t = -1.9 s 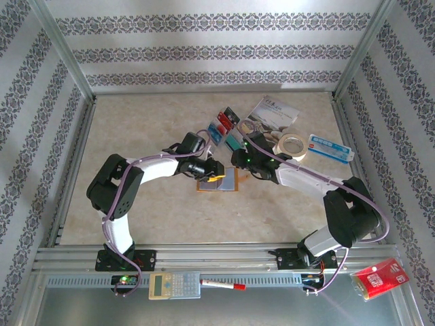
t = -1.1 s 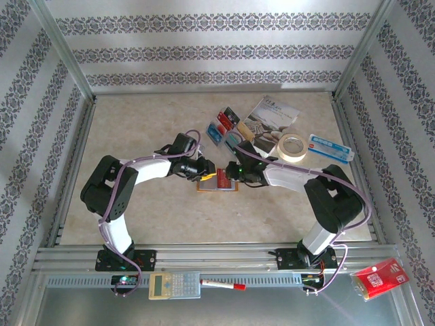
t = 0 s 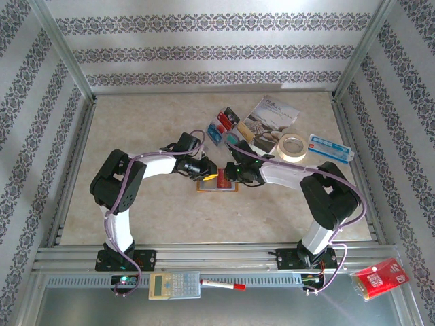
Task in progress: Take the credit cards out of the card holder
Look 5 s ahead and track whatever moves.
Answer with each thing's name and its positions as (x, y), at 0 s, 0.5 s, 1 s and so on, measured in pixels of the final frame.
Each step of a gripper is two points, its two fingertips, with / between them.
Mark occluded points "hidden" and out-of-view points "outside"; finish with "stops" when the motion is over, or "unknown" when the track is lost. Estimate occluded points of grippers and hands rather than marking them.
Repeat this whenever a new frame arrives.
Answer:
red credit card: (224, 179) (223, 179) (219, 178) (214, 176) (208, 175) (206, 159) (204, 140) (203, 130) (204, 131) (205, 132) (226, 123)
robot's left gripper: (215, 175)/(218, 173) (214, 175)/(217, 174) (215, 176)/(218, 174) (216, 176)/(217, 175) (207, 171)/(207, 171) (201, 150)/(201, 150) (194, 130)/(194, 130) (196, 128)/(196, 128) (196, 129)/(196, 129) (192, 136)/(194, 130) (173, 154)/(178, 144)
robot's right gripper: (226, 175)/(231, 176) (225, 177)/(229, 178) (224, 178)/(228, 179) (223, 178)/(227, 179) (225, 176)/(229, 176) (224, 146)/(233, 147) (215, 133)/(221, 138) (208, 126)/(210, 129) (209, 132)/(210, 134) (212, 135)/(212, 135) (232, 121)/(232, 121)

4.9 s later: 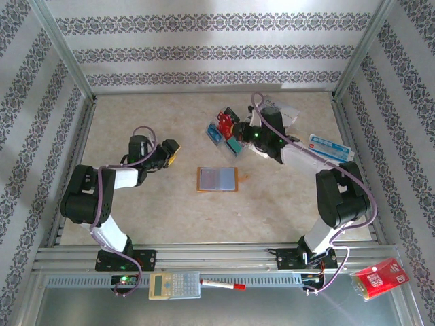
red credit card: (226, 126) (229, 114) (226, 117) (225, 119) stops
robot's left gripper: (176, 153)/(180, 144) (168, 159)/(179, 145) (167, 158)/(179, 145) (167, 158)/(179, 144) (167, 156)/(179, 143) (167, 153)/(179, 140) (169, 152)/(182, 139) (168, 156)/(182, 143) (168, 163)/(183, 150) (169, 165)/(184, 153) (190, 175)/(198, 170)
robot's right gripper: (230, 129)/(231, 129) (232, 113)/(233, 113) (228, 114)/(228, 113) (227, 116)/(227, 116) (226, 116)/(229, 114) (226, 129)/(234, 127) (209, 172)/(222, 170) (209, 178)/(225, 177) (209, 179)/(223, 178) (210, 180)/(222, 178) (214, 179)/(222, 178)

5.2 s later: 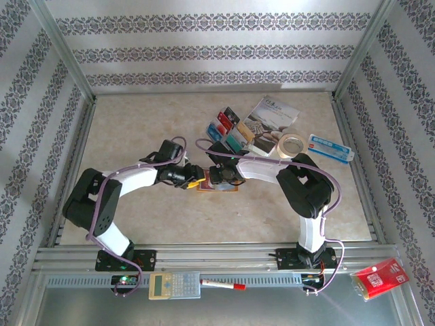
robot's left gripper: (199, 182)/(205, 177) (206, 184)/(210, 181) (210, 181)/(214, 178) (222, 179)/(227, 176) (225, 177)/(233, 173) (205, 169)/(210, 166) (203, 172)/(206, 171) stops
robot's right gripper: (214, 179)/(222, 178) (215, 178)/(222, 178) (217, 173)/(223, 174) (229, 164)/(236, 166) (234, 162)/(240, 164) (223, 169)/(227, 170) (214, 172)/(216, 172) stops

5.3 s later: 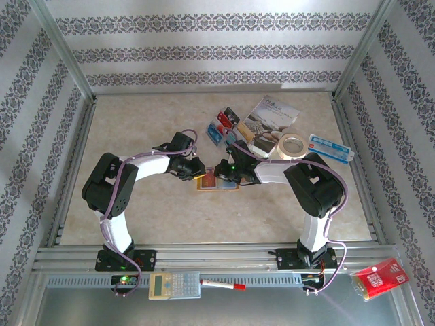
red credit card: (209, 179) (211, 178) (214, 178) (214, 178) (211, 177) (211, 177) (214, 174) (225, 160) (220, 150) (217, 146) (217, 143)
robot's left gripper: (202, 175)/(205, 173) (202, 175)/(206, 173) (202, 174)/(206, 172) (208, 174)/(211, 172) (206, 175)/(209, 174) (206, 175)/(209, 174) (205, 175)/(210, 174) (201, 163)/(211, 157) (210, 147)/(215, 141) (214, 140)/(216, 139) (214, 136)/(214, 136)
robot's right gripper: (213, 174)/(215, 175) (216, 173)/(216, 173) (220, 174)/(220, 174) (220, 174)/(220, 174) (215, 172)/(216, 173) (213, 173)/(215, 174) (214, 173)/(215, 174) (229, 156)/(229, 156) (224, 146)/(224, 147) (222, 143)/(222, 143) (222, 143)/(222, 144)

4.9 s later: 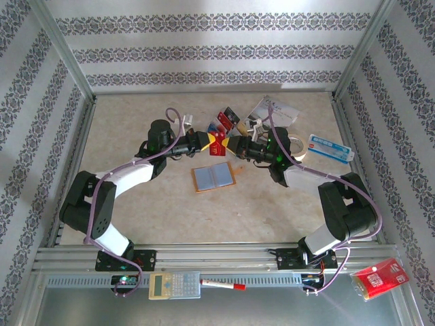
red credit card: (217, 144) (214, 137) (219, 130) (224, 122) (226, 117) (224, 117) (225, 119) stops
robot's left gripper: (215, 138)/(215, 138) (211, 132)/(211, 131) (190, 140)/(198, 130) (161, 149)/(176, 137) (155, 157)/(172, 147) (157, 159)/(173, 149) (158, 161)/(175, 150) (159, 161)/(175, 150) (160, 161)/(176, 150) (162, 160)/(178, 149) (161, 157)/(177, 147)
robot's right gripper: (222, 143)/(223, 144) (220, 143)/(220, 143) (223, 146)/(223, 146) (234, 131)/(234, 131) (226, 118)/(227, 117) (226, 117)/(226, 117) (228, 118)/(228, 117) (227, 120)/(228, 119) (226, 117)/(231, 114) (221, 138)/(232, 134) (202, 178)/(216, 173)

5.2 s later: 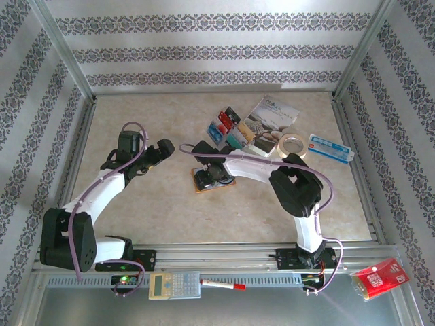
robot's left gripper: (155, 158)/(172, 146) (152, 159)/(168, 146) (152, 160)/(168, 147) (167, 168)/(178, 159) (192, 171)/(196, 167) (199, 176)/(201, 174) (198, 176)/(200, 175) (198, 176)/(200, 175) (198, 170)/(201, 168) (197, 170)/(201, 167) (202, 176)/(205, 174)
robot's right gripper: (201, 185)/(215, 179) (199, 184)/(213, 178) (203, 182)/(212, 179) (206, 180)/(213, 179) (207, 180)/(212, 179) (207, 180)/(212, 179) (216, 175)/(222, 174) (226, 161)/(235, 161) (213, 169)/(218, 169) (221, 175)/(226, 177) (219, 171)/(223, 173)

